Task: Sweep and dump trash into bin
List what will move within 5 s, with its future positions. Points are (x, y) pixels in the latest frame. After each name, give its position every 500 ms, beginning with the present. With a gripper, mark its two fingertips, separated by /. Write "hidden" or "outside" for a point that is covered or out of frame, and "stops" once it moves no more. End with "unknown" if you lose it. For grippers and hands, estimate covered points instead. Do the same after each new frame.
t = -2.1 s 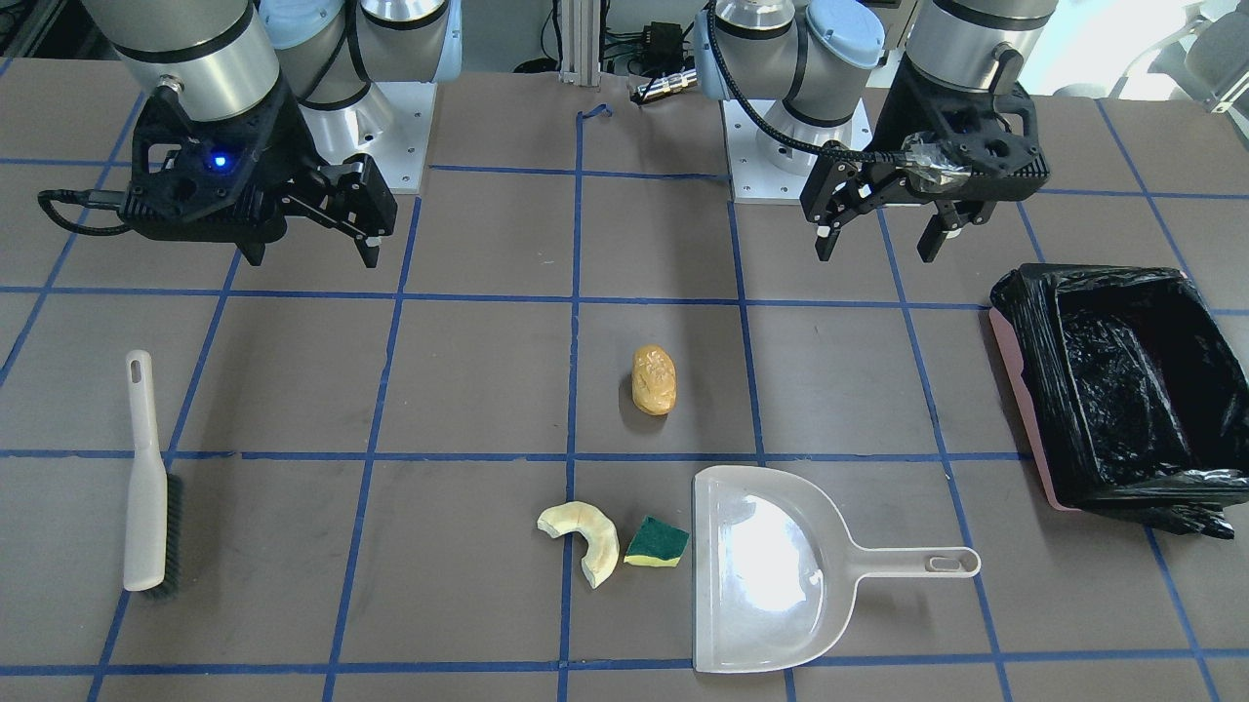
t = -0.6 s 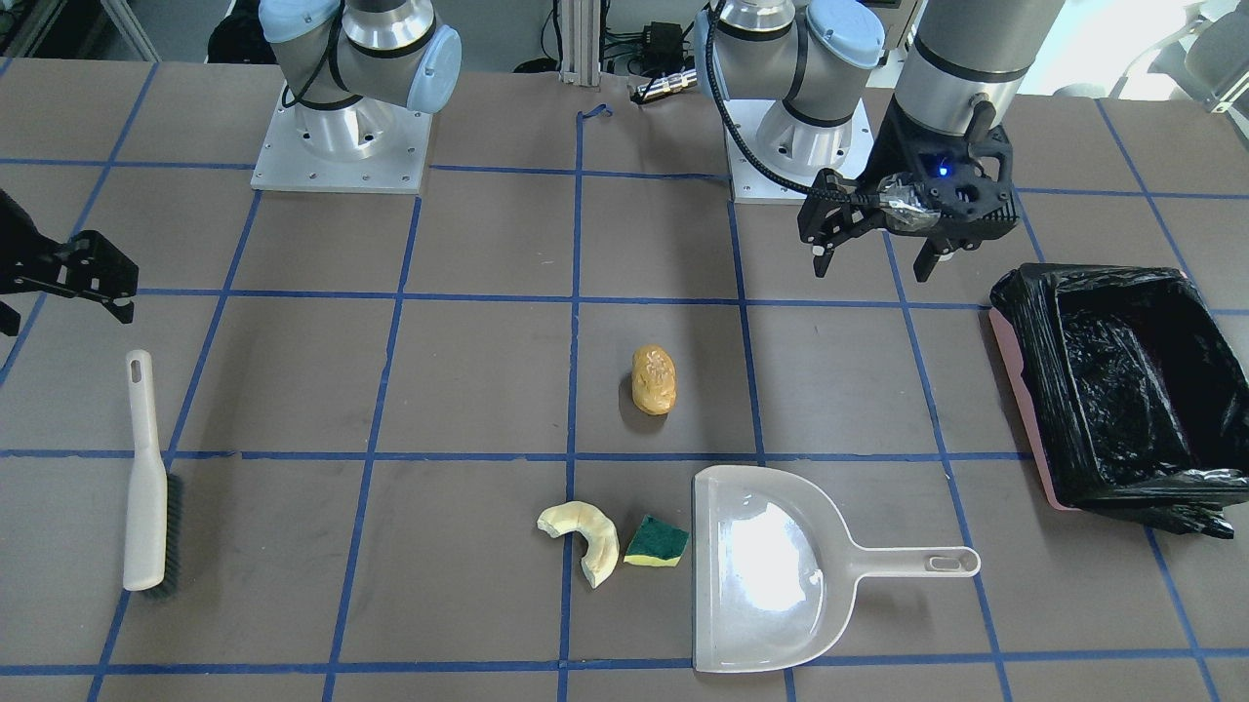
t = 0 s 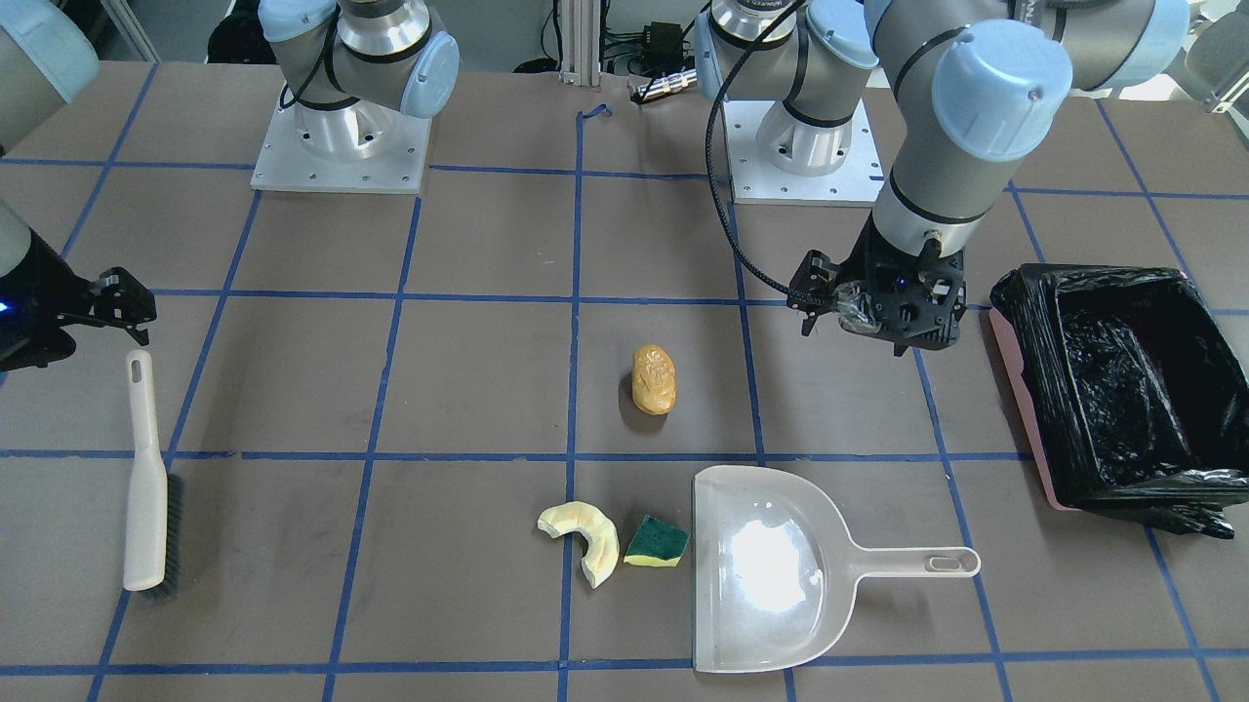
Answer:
white hand brush: (146, 487) (146, 487) (146, 487) (146, 487) (146, 487) (145, 493) (141, 502) (152, 509) (279, 494) (362, 483) (427, 475)
robot's left gripper: (890, 351)/(807, 333) (921, 445)/(842, 405) (930, 521)/(883, 449) (912, 553)/(877, 479) (914, 585)/(888, 509) (921, 592)/(897, 516) (915, 595)/(892, 523) (906, 587)/(891, 539) (902, 577)/(893, 550) stops
robot's right gripper: (141, 339)/(46, 358) (169, 356)/(82, 372) (171, 376)/(92, 389) (177, 389)/(108, 402) (174, 393)/(117, 404) (157, 397)/(129, 403) (142, 400)/(118, 404) (174, 397)/(150, 399) (310, 382)/(288, 381) (439, 361)/(417, 359) (505, 352)/(485, 349)

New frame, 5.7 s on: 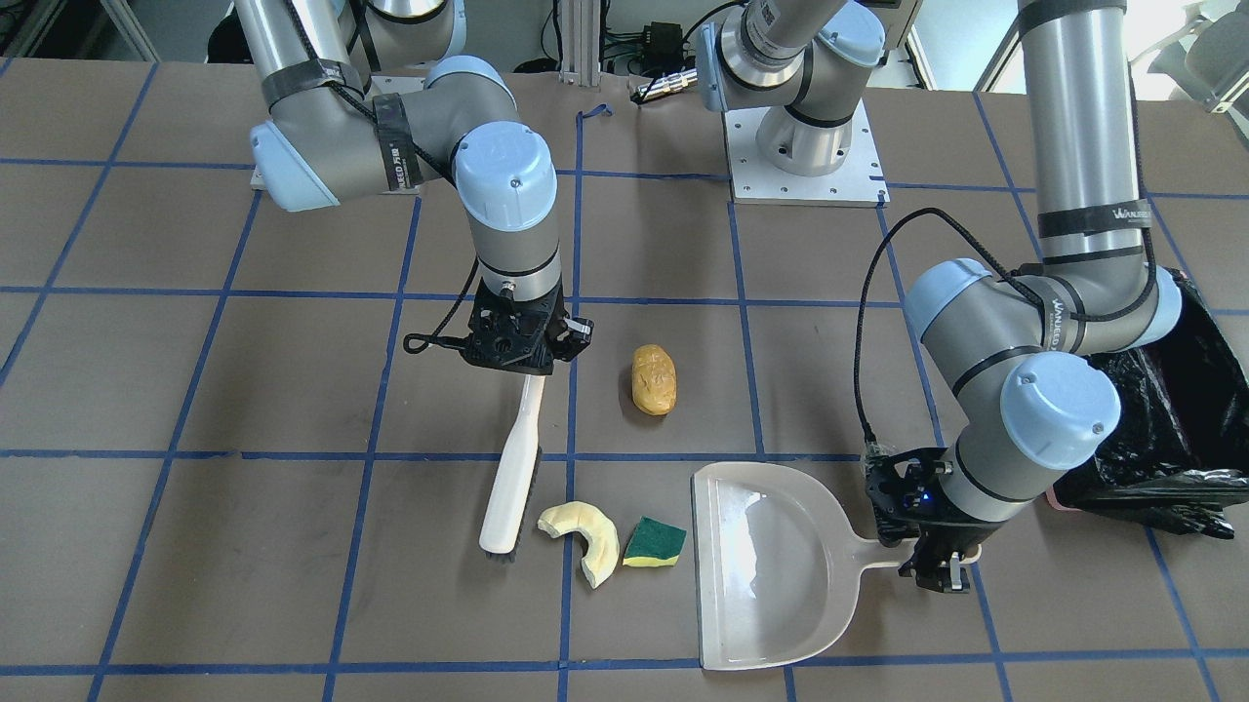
white hand brush: (513, 464) (548, 476) (582, 488) (620, 495) (660, 498) (701, 500) (721, 491) (735, 478) (708, 498) (673, 524) (638, 550)
pale yellow curved fruit slice: (584, 538) (601, 559) (618, 581) (639, 594) (664, 601) (689, 607) stops
green and yellow sponge: (656, 544) (664, 556) (673, 568) (691, 582) (719, 598) (747, 614) stops
robot's right gripper: (546, 368)/(527, 365) (569, 382)/(550, 379) (603, 393)/(584, 389) (657, 402)/(637, 399) (688, 408)/(668, 406) (728, 401)/(708, 399) (750, 388)/(730, 386) (771, 374)/(751, 371) (700, 385)/(679, 384) (619, 419)/(597, 420) (629, 436)/(608, 437)

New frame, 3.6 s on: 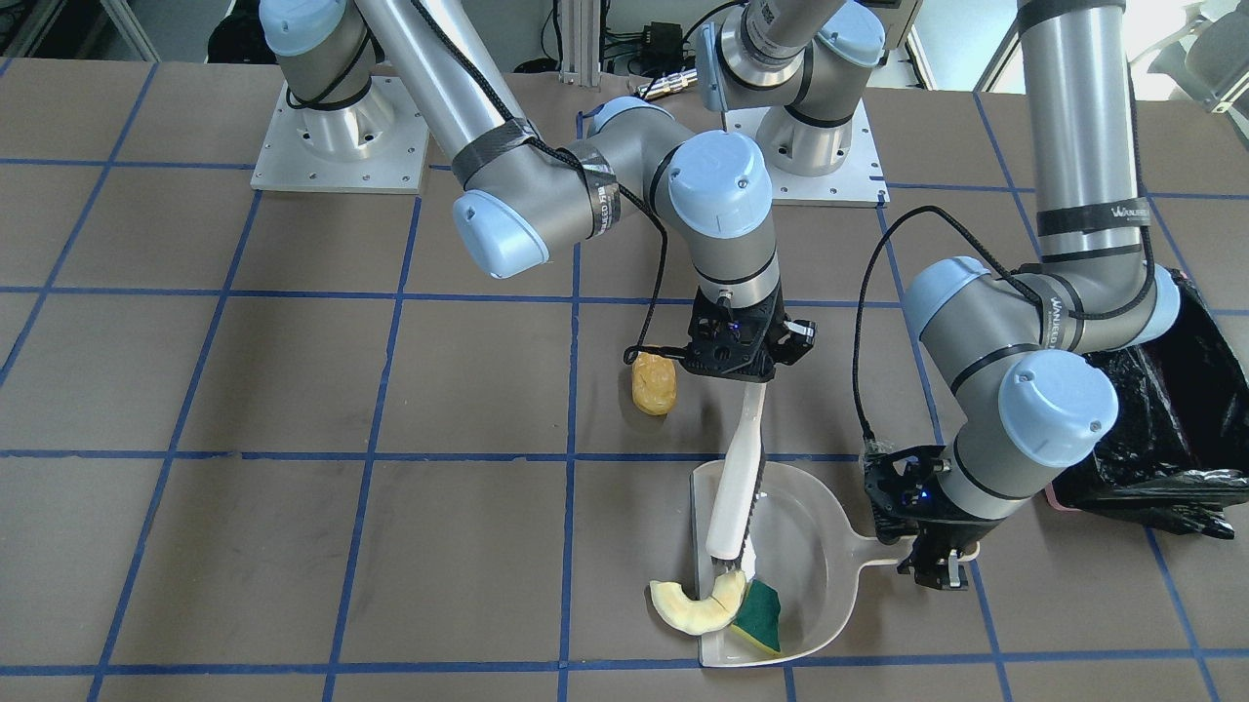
white hand brush: (738, 476) (702, 502) (667, 528) (632, 555) (664, 538) (698, 519) (642, 467) (613, 420) (613, 381) (613, 343) (643, 333)
white dustpan: (794, 562) (794, 562) (794, 562) (794, 562) (794, 562) (794, 562) (798, 555) (793, 508) (781, 442) (770, 375) (768, 370)
pale yellow curved fruit slice: (697, 606) (697, 606) (697, 605) (697, 605) (726, 586) (756, 566) (763, 556) (757, 511) (747, 446) (737, 381) (748, 374)
green and yellow sponge: (755, 616) (755, 616) (755, 616) (755, 616) (771, 609) (788, 602) (798, 595) (793, 547) (783, 478) (772, 409) (773, 405)
golden-brown potato: (654, 380) (654, 380) (654, 380) (654, 380) (654, 380) (654, 380) (654, 380) (654, 380) (654, 380) (654, 380) (680, 376)
robot's left gripper: (901, 571)/(895, 545) (901, 571)/(895, 545) (900, 571)/(894, 545) (900, 571)/(894, 545) (900, 571)/(894, 545) (900, 571)/(894, 545) (905, 570)/(898, 543) (913, 502)/(908, 477) (877, 393)/(874, 372) (863, 376)/(860, 357) (863, 378)/(860, 359)
robot's right gripper: (767, 372)/(747, 370) (682, 391)/(660, 391) (617, 423)/(595, 424) (633, 438)/(612, 439) (677, 439)/(656, 439) (723, 409)/(702, 409) (671, 367)/(649, 367) (585, 271)/(564, 270) (585, 243)/(566, 242) (621, 256)/(603, 256) (647, 255)/(629, 255)

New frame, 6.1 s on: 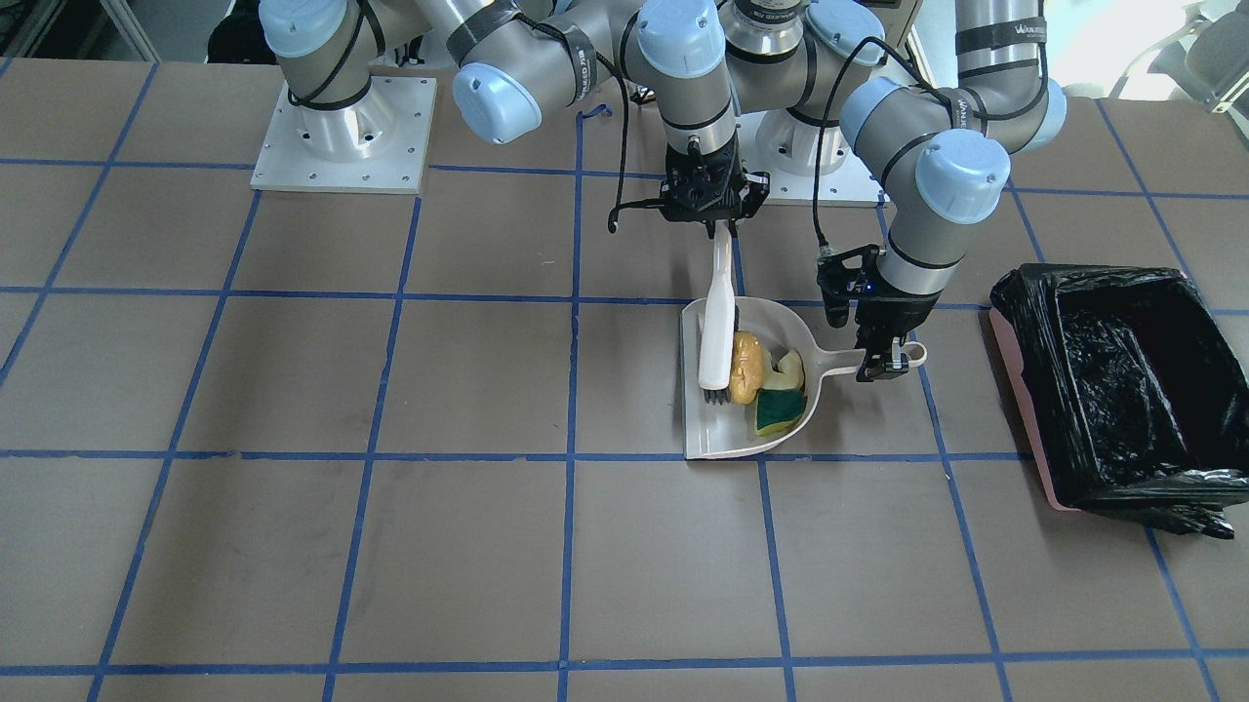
white hand brush: (716, 318) (692, 325) (574, 374) (451, 423) (346, 456) (241, 489) (156, 513) (147, 506) (139, 499) (154, 478) (156, 476)
white dustpan: (767, 374) (767, 374) (767, 374) (785, 371) (861, 354) (937, 338) (1016, 324) (1108, 315) (1200, 306) (1216, 308) (1229, 319)
pale yellow curved fruit slice: (779, 372) (773, 374) (770, 374) (784, 370) (857, 351) (930, 333) (1009, 316) (1113, 306) (1218, 296) (1220, 316) (1178, 338)
green and yellow sponge: (779, 411) (775, 411) (774, 413) (773, 413) hidden hidden hidden hidden hidden (1243, 347) (1242, 361)
golden-brown potato: (744, 367) (731, 382) (722, 384) (740, 383) (840, 379) (940, 376) (1038, 370) (1134, 356) (1230, 343) (1203, 370) (1161, 407)
robot's left gripper: (859, 381)/(855, 361) (859, 381)/(855, 362) (859, 382)/(855, 363) (859, 384)/(854, 364) (852, 396)/(845, 376) (945, 395)/(930, 373) (1121, 322)/(1102, 301) outside/(1234, 266) outside outside outside
robot's right gripper: (731, 234)/(714, 235) (704, 241)/(686, 243) (578, 294)/(557, 293) (505, 318)/(485, 316) (399, 351)/(377, 351) (248, 387)/(224, 387) (185, 405)/(163, 405) (170, 403)/(147, 403) (170, 404)/(148, 403) (190, 403)/(141, 402) (186, 406)/(115, 405)

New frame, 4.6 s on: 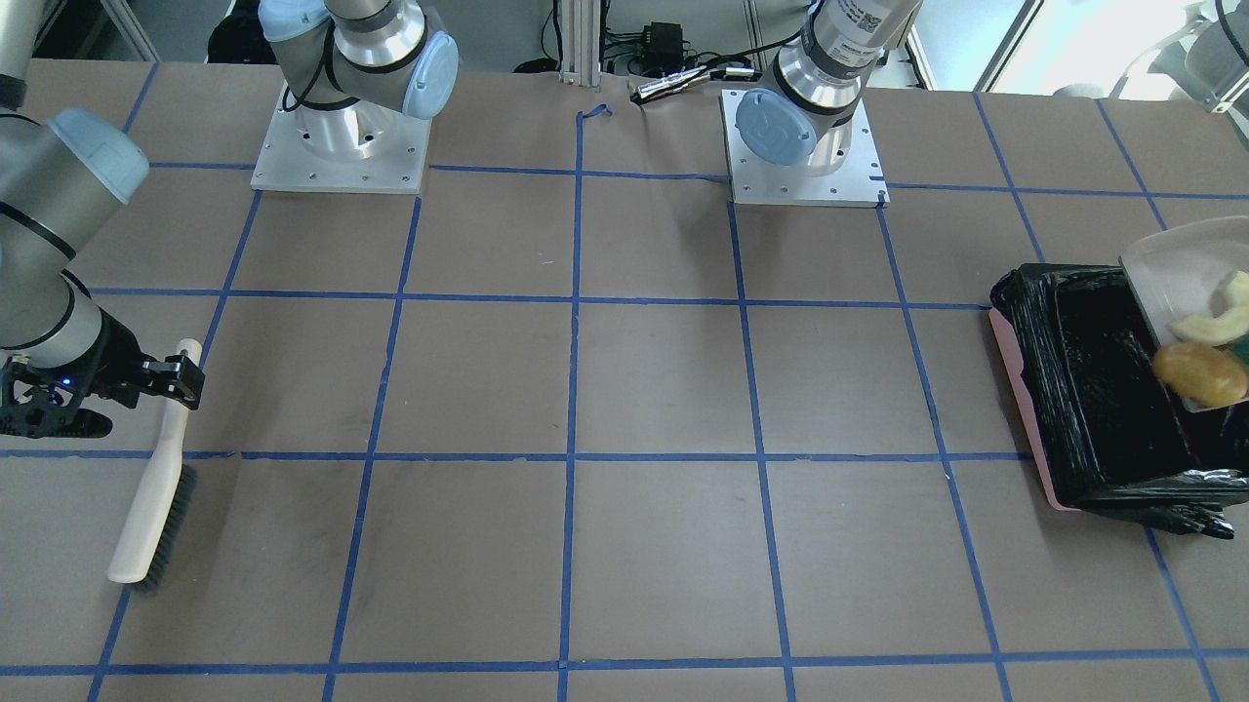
white dustpan: (1218, 308) (1230, 320) (1243, 333) hidden hidden hidden hidden hidden (1103, 521) (1020, 530) (938, 539)
pale yellow curved fruit slice: (1220, 318) (1173, 341) (1126, 364) (1116, 369) (1116, 369) (1116, 369) (1116, 369) (1116, 369) (1116, 369) hidden hidden
green and yellow sponge: (1243, 347) (1241, 363) (1240, 379) (1221, 390) (1199, 401) (1176, 411) (1171, 413) (1171, 413) (1171, 413) hidden hidden
golden-brown potato: (1200, 372) (1157, 410) (1114, 448) (1105, 456) (1105, 456) (1105, 456) hidden hidden hidden hidden hidden
robot's left gripper: outside outside outside outside outside outside outside outside outside/(1228, 506) (1117, 527)/(1098, 500) (1036, 532)/(1024, 504)
robot's right gripper: (191, 403)/(138, 401) (183, 407)/(109, 405) (195, 372)/(105, 370) (322, 311)/(222, 300) (372, 269)/(270, 254) (350, 262)/(244, 249) (339, 241)/(231, 228) (335, 244)/(227, 231) stops

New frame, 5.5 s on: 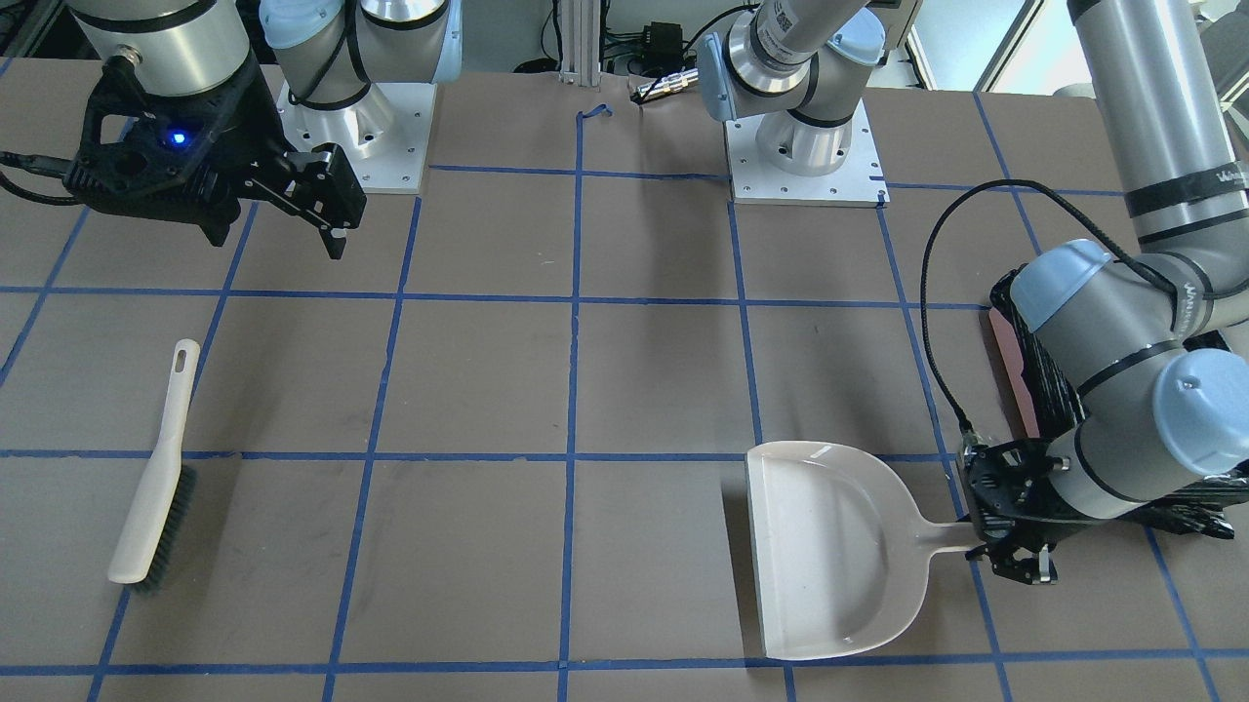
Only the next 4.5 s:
white dustpan: (853, 548) (823, 553) (815, 563) stops
robot's left gripper: (970, 557)/(962, 529) (933, 567)/(927, 539) (929, 571)/(922, 544) (921, 571)/(914, 544) (905, 572)/(894, 526) (900, 490)/(879, 431) (910, 323)/(854, 253) (933, 235)/(842, 198) (956, 238)/(863, 230) (974, 273)/(883, 281)

